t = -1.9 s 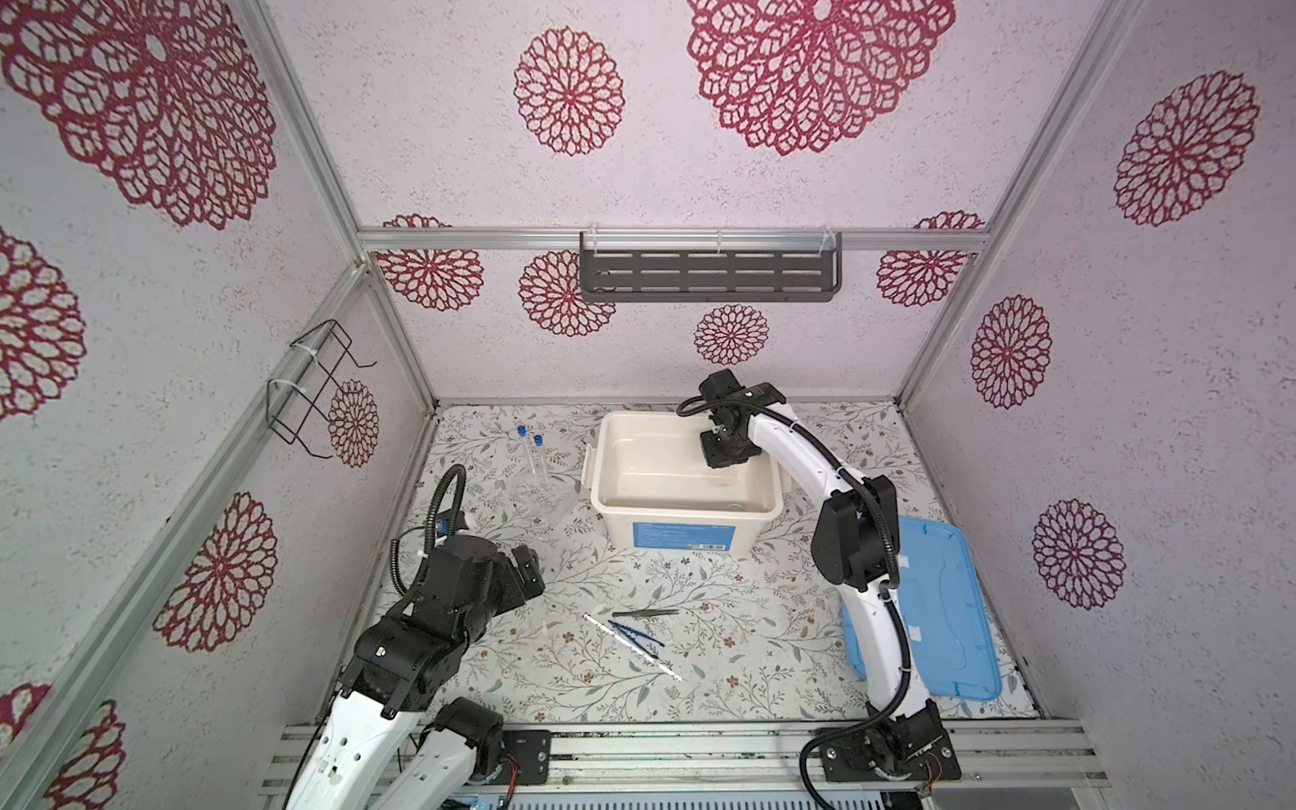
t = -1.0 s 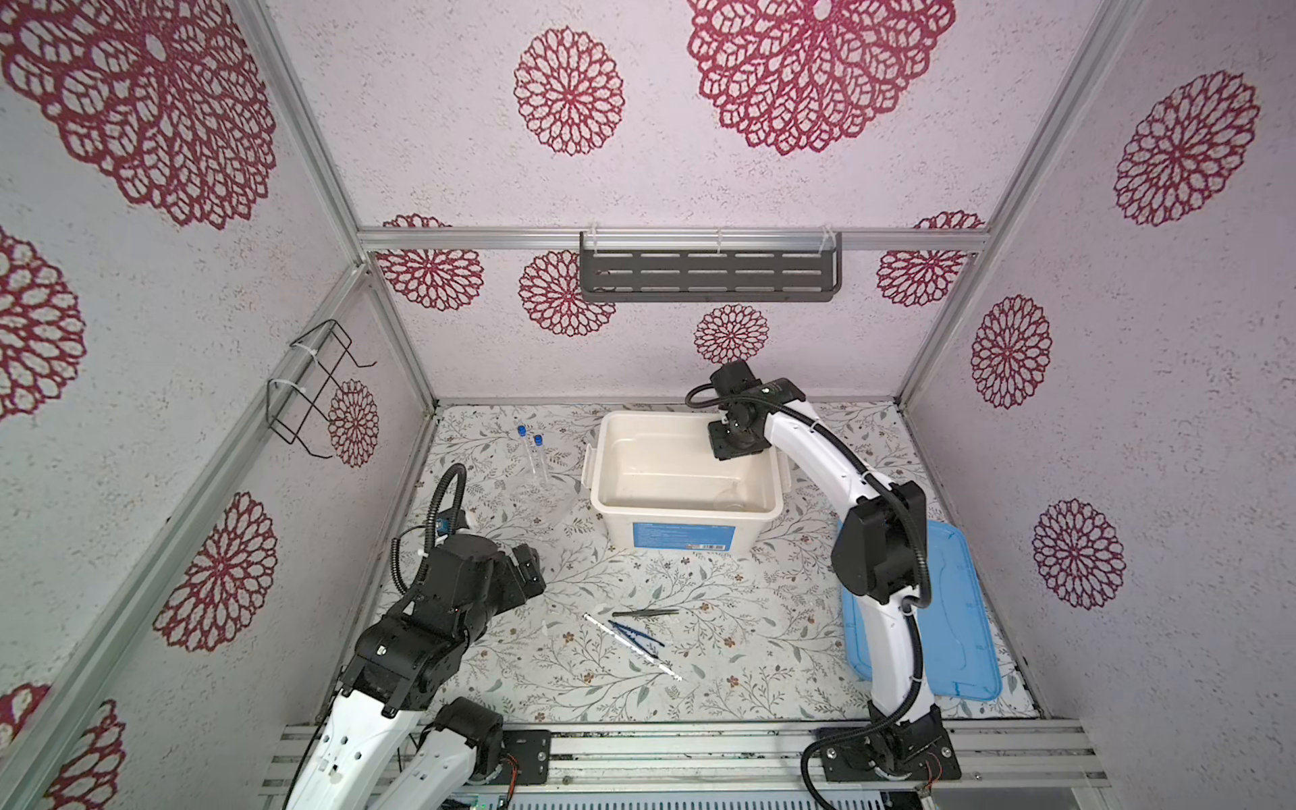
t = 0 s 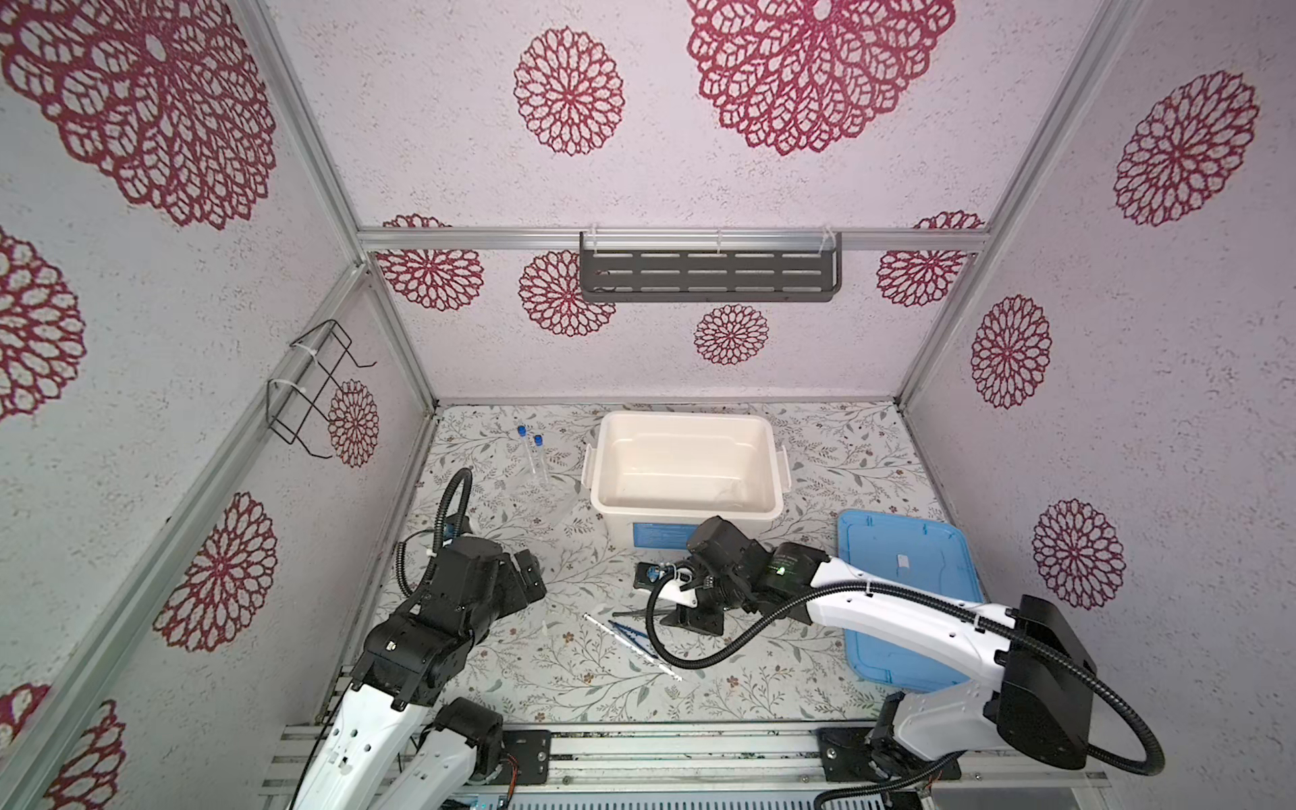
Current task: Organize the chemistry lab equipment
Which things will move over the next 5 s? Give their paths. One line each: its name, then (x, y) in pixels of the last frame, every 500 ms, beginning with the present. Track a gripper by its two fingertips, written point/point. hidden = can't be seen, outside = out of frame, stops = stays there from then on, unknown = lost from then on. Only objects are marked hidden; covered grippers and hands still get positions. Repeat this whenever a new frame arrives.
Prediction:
metal tweezers: (644, 612) (644, 612) (644, 612) (658, 607) (676, 540) (654, 447) (656, 466) hidden hidden (624, 494) (624, 494)
robot's left gripper: (481, 585)/(536, 561) (484, 584)/(538, 561) (494, 589)/(546, 565) (495, 590)/(547, 565) (499, 586)/(550, 561) (499, 582)/(549, 557) (501, 583)/(551, 558) (503, 585)/(553, 560) (504, 590)/(553, 565) (506, 596)/(554, 570) (507, 602)/(555, 575)
robot's right gripper: (664, 623)/(666, 594) (680, 639)/(681, 610) (671, 625)/(671, 612) (677, 618)/(677, 616) (671, 558)/(671, 557) (681, 463)/(682, 462) (677, 479)/(678, 479) (653, 490)/(654, 489) (641, 503)/(649, 500) (644, 472)/(656, 466) (642, 550)/(649, 536)

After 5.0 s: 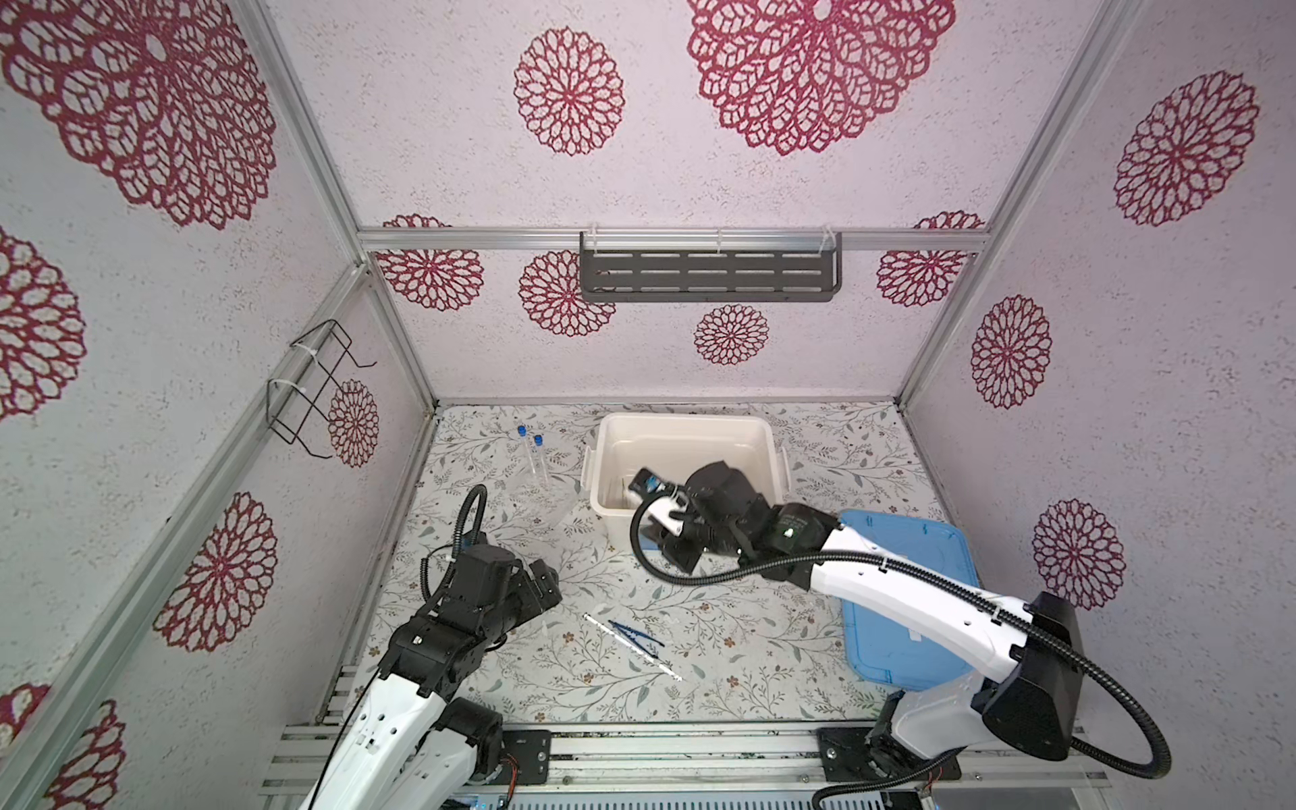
blue tweezers: (636, 636) (636, 636) (636, 636) (636, 636) (637, 609) (620, 544) (628, 466) hidden hidden hidden hidden
thin white rod: (632, 646) (632, 646) (632, 646) (625, 656) (619, 669) stops
robot's right gripper: (644, 532)/(651, 520) (665, 639)/(670, 620) (654, 653)/(658, 636) (658, 643)/(658, 640) (665, 620)/(666, 619) (643, 564)/(644, 563) (653, 478)/(654, 477) (659, 483)/(660, 483) (677, 489)/(678, 489) (667, 491)/(668, 491) (659, 490)/(670, 489)

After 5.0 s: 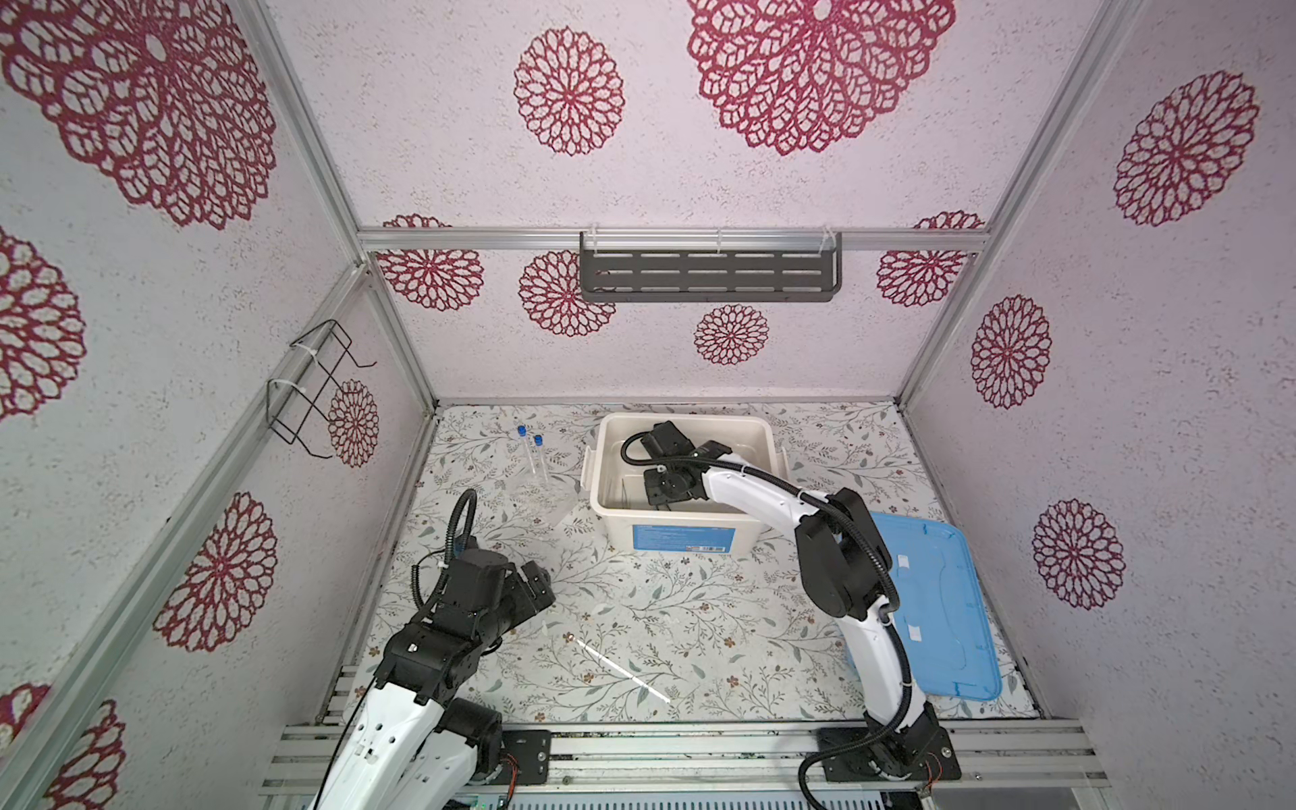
thin white rod: (624, 670) (624, 670) (624, 670) (624, 670) (623, 670) (619, 659) (617, 647) (613, 637) (609, 628) stops
robot's left gripper: (499, 604)/(547, 575) (504, 605)/(550, 576) (508, 617)/(555, 584) (495, 641)/(528, 600) (500, 649)/(529, 608) (505, 651)/(531, 609) (512, 654)/(534, 611) (515, 648)/(536, 607) (516, 645)/(536, 603) (524, 641)/(540, 599) (533, 635)/(546, 597)
robot's right gripper: (659, 488)/(669, 486) (670, 423)/(687, 419) (637, 562)/(648, 548) (621, 685)/(632, 663) (639, 688)/(644, 676) (636, 666)/(637, 663) (629, 649)/(631, 646) (624, 653)/(633, 639) (643, 661)/(648, 654) (644, 652)/(645, 649) (635, 646)/(635, 645)

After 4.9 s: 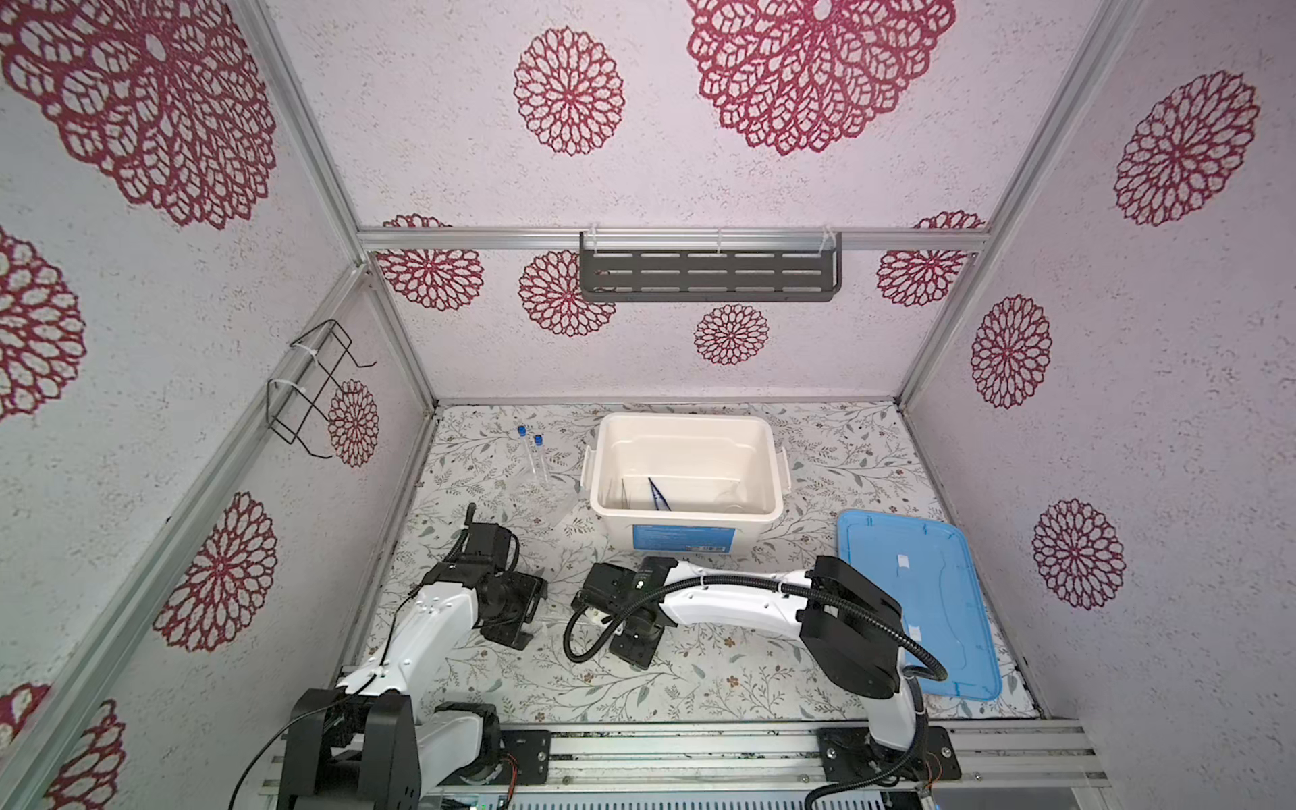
robot's left gripper: (532, 636)/(546, 598) (532, 636)/(545, 604) (534, 615)/(545, 586) (541, 625)/(548, 603) (537, 622)/(543, 601) (543, 603)/(550, 579) (555, 598)/(556, 594) (550, 609)/(551, 606) (557, 612)/(558, 608) (559, 608)/(560, 605) (564, 605)/(572, 579)
robot's right gripper: (636, 646)/(636, 645) (636, 631)/(641, 621) (641, 588)/(648, 575) (642, 579)/(652, 562) (639, 580)/(649, 563) (639, 582)/(649, 564) (639, 583)/(649, 565) (627, 625)/(640, 596) (605, 628)/(615, 604) (594, 622)/(597, 612) (603, 618)/(604, 614)

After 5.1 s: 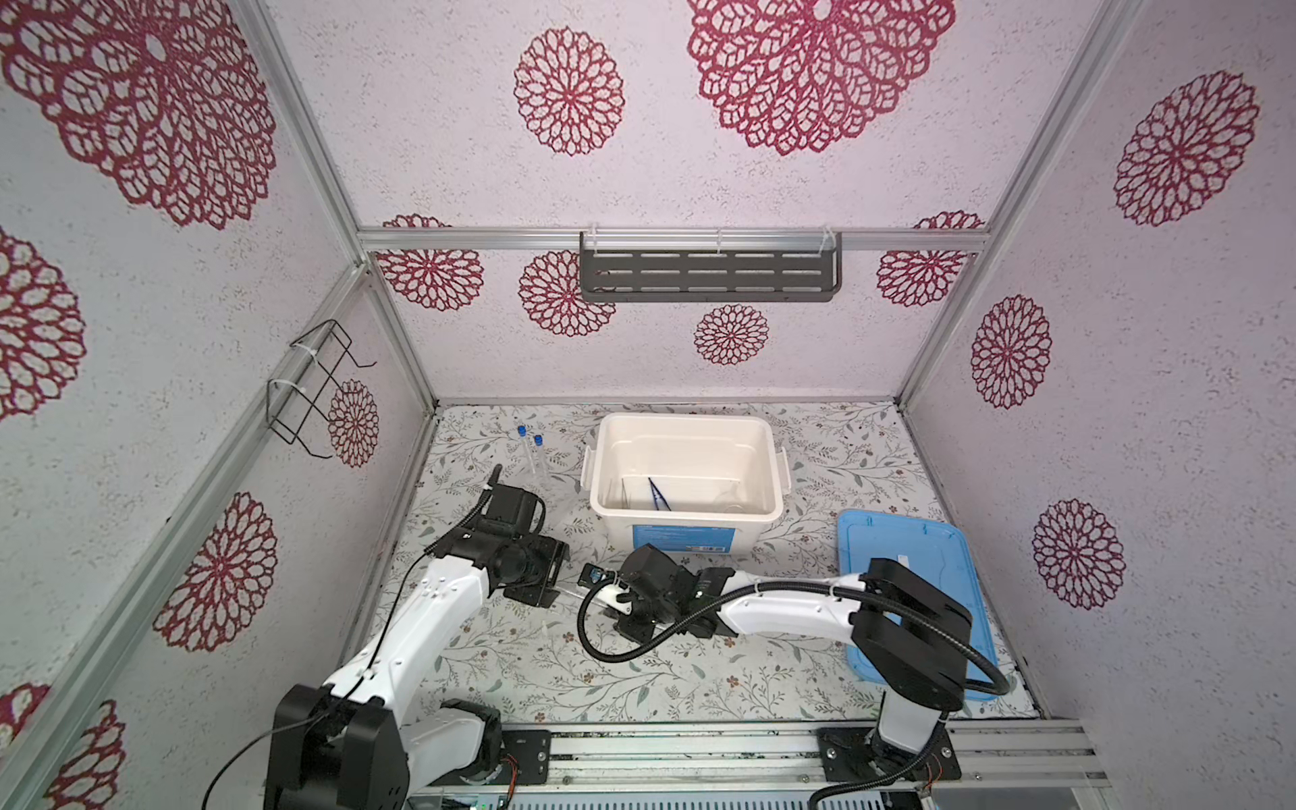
thin white rod: (608, 601) (634, 550) (654, 454) (674, 474) (680, 489) (682, 496) stops
robot's left gripper: (557, 592)/(567, 559) (477, 568)/(500, 517) (442, 588)/(470, 539) (442, 590)/(474, 542) (447, 597)/(481, 550) (451, 602)/(487, 555) (449, 607)/(486, 559) (417, 579)/(468, 534) (455, 544)/(508, 514) (479, 541)/(527, 513) (476, 552)/(524, 521)
robot's right gripper: (607, 614)/(608, 610) (640, 574)/(641, 570) (651, 458)/(654, 456) (668, 479)/(670, 477) (677, 488)/(679, 486) (678, 491)/(680, 489) (681, 505)/(687, 498) (698, 446)/(712, 434) (829, 511)/(888, 508) (837, 564)/(859, 568) (836, 573)/(843, 574)

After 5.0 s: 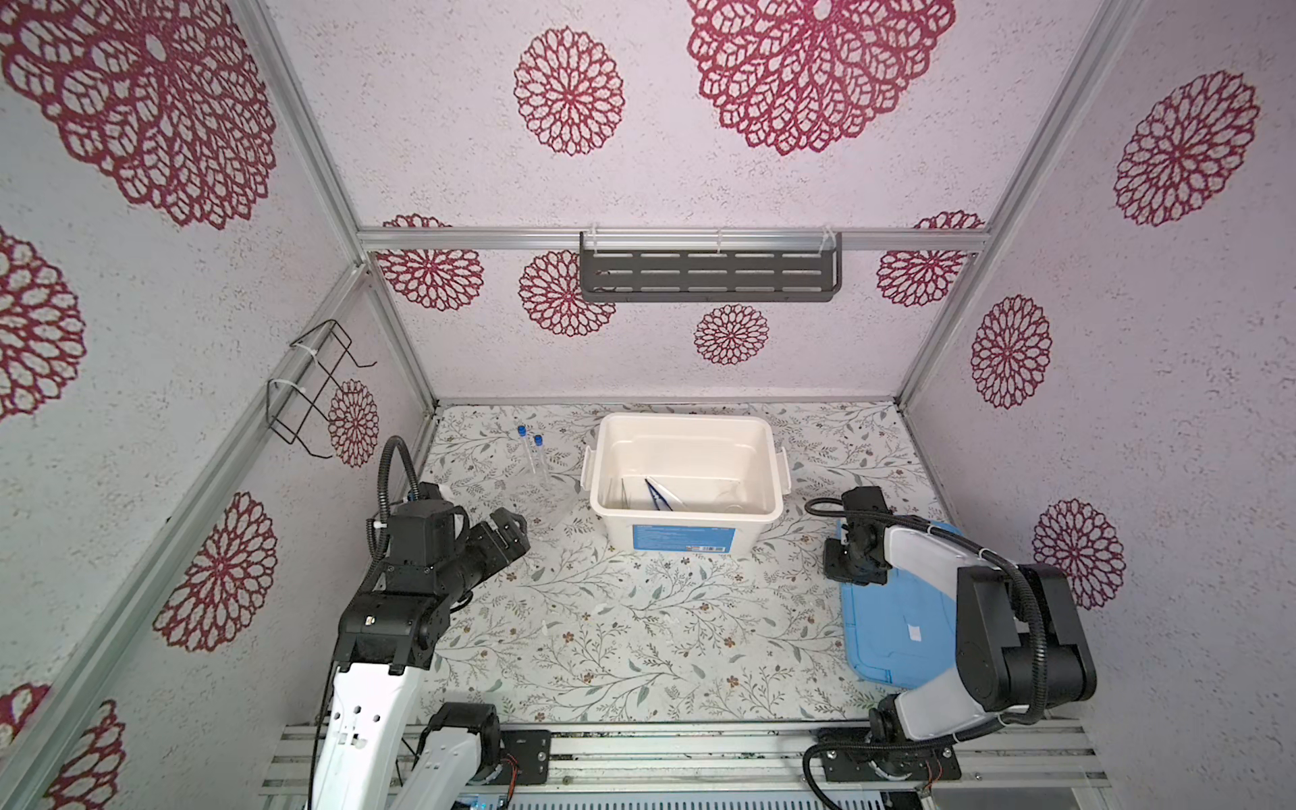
blue plastic lid: (921, 605) (917, 599) (903, 563) (867, 533) (851, 534) (843, 533) (840, 531) (846, 520) (842, 496) (760, 388) (691, 308)
robot's left gripper: (476, 552)/(524, 521) (479, 556)/(526, 524) (586, 518)/(629, 512) (715, 514)/(767, 538) (770, 536)/(819, 569) (797, 555)/(832, 581) (802, 559)/(818, 570) (794, 534)/(805, 541) (775, 506)/(785, 512) (705, 435)/(716, 440) (614, 386)/(626, 392)
robot's right gripper: (836, 573)/(843, 574) (840, 563)/(842, 563) (850, 513)/(851, 514) (841, 483)/(842, 484) (833, 488)/(833, 488) (833, 482)/(833, 483) (835, 479)/(835, 480) (842, 443)/(845, 453) (837, 430)/(847, 444) (819, 422)/(830, 436) (788, 378)/(792, 394)

